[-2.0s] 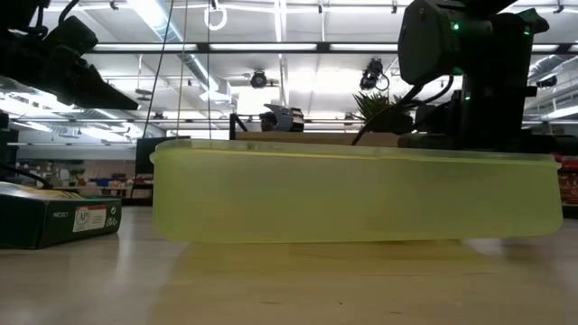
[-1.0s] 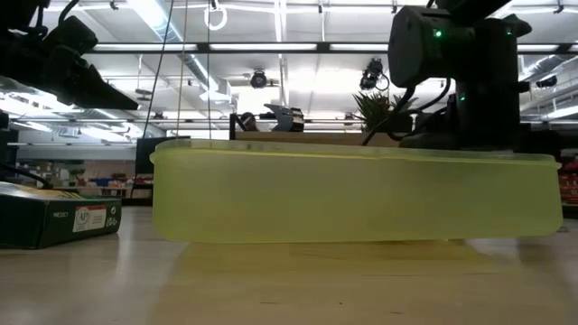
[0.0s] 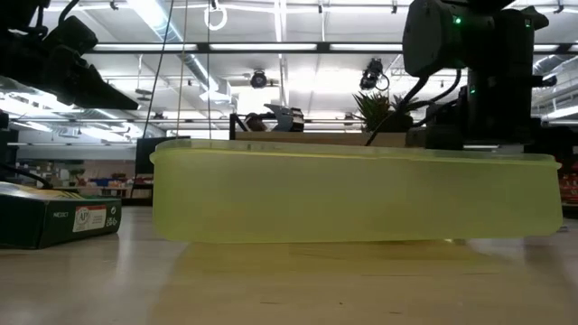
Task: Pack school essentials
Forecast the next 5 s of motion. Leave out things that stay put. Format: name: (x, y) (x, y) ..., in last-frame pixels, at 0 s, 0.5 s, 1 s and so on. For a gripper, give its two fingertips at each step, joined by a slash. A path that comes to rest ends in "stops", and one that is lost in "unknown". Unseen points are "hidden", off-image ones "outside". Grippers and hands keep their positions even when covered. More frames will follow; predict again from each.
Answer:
robot's right gripper: (458, 215)/(529, 213) (457, 219)/(530, 220) (461, 220)/(534, 219) (465, 221)/(537, 219) (469, 231)/(543, 231) (470, 231)/(539, 231) (467, 227)/(532, 226) (466, 225)/(527, 223) (464, 216)/(525, 216) (447, 173)/(504, 185) (376, 111)/(422, 149)

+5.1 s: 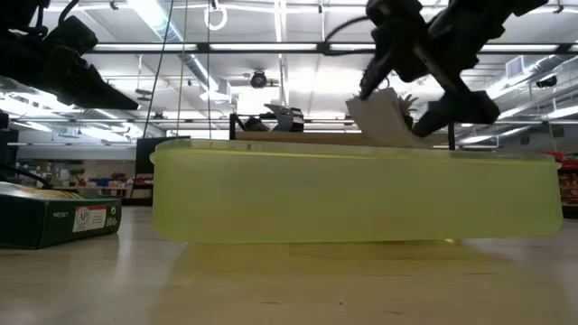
small white notepad with cardboard back: (388, 126) (377, 106) (366, 86) (359, 71) (367, 79) (375, 88) hidden hidden hidden hidden hidden
robot's right gripper: (364, 102)/(406, 144) (342, 61)/(373, 115) (338, 66)/(375, 126) (324, 35)/(374, 102) (335, 59)/(375, 116) (380, 74)/(353, 109) (428, 142)/(377, 158) (472, 170)/(402, 181) (492, 176)/(412, 186) (462, 124)/(401, 155) outside/(369, 14)

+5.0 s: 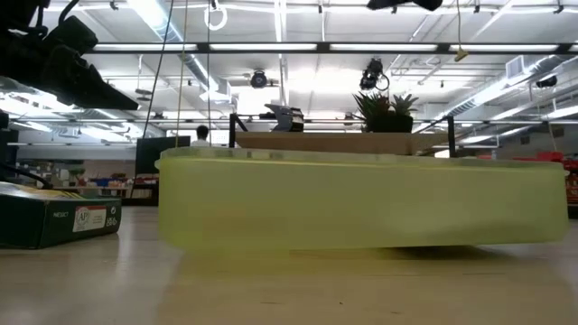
robot's right gripper: outside/(369, 14) outside outside outside outside (487, 7)/(487, 7) (480, 32)/(480, 32) (471, 48)/(471, 48) (453, 52)/(453, 52) (441, 64)/(441, 64) (445, 95)/(445, 95)

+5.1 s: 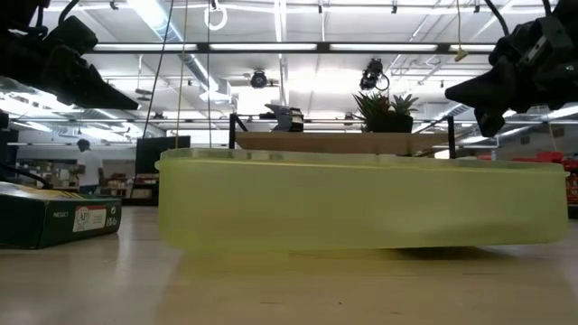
robot's left gripper: (137, 107)/(136, 107) (138, 102)/(138, 102) (147, 71)/(147, 68) (147, 67)/(147, 63) (135, 68)/(133, 60) (108, 97)/(97, 70) (54, 126)/(21, 74) (81, 93)/(57, 37) (64, 88)/(16, 29) (61, 94)/outside (64, 102)/outside

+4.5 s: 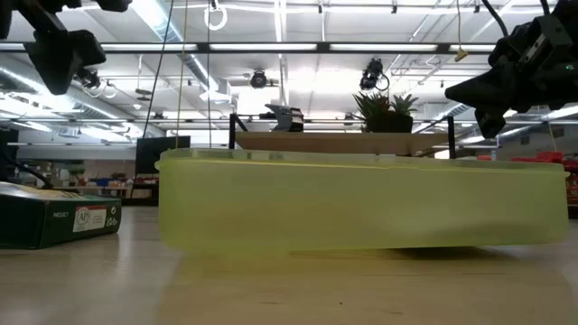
green and yellow crayon box: (38, 215) (38, 215) (38, 215) (38, 215) (38, 215) (35, 216) (34, 217) (36, 218) (39, 218) (40, 218) (52, 195)
robot's left gripper: (61, 94)/outside (64, 102)/outside (48, 171)/outside (88, 175)/(6, 148) (79, 200)/outside (55, 206)/outside (42, 215)/outside (26, 235)/outside (25, 235)/outside (25, 235)/outside (51, 220)/outside

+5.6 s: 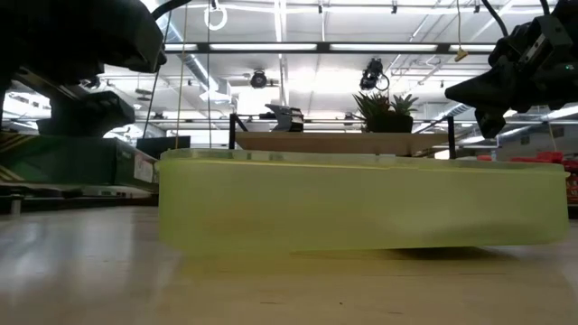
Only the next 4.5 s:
green and yellow crayon box: (59, 164) (59, 159) (74, 126) (102, 95) (148, 68) (178, 49) (202, 37) (263, 64) (309, 104) (330, 135)
robot's left gripper: (72, 197)/outside (65, 198)/outside (97, 167)/(17, 138) (132, 136)/(81, 101) (167, 112)/(135, 68) (193, 95)/(173, 47) (207, 79)/(188, 26) (256, 104)/(256, 58) (291, 163)/(308, 122) (301, 194)/(322, 148)

